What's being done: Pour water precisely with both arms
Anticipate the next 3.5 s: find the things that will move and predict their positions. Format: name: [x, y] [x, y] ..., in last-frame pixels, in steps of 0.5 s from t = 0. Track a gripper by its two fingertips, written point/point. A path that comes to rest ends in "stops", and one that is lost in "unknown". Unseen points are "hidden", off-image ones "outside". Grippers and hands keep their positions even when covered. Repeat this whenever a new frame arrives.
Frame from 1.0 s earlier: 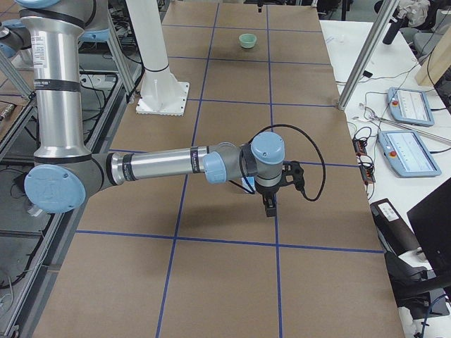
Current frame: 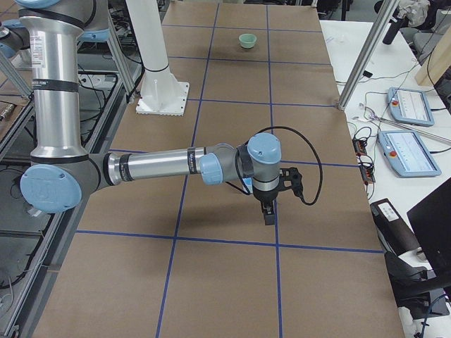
robot's right gripper: [264, 199]/[269, 222] [257, 203]/[261, 227] [256, 203]/[259, 226] stops

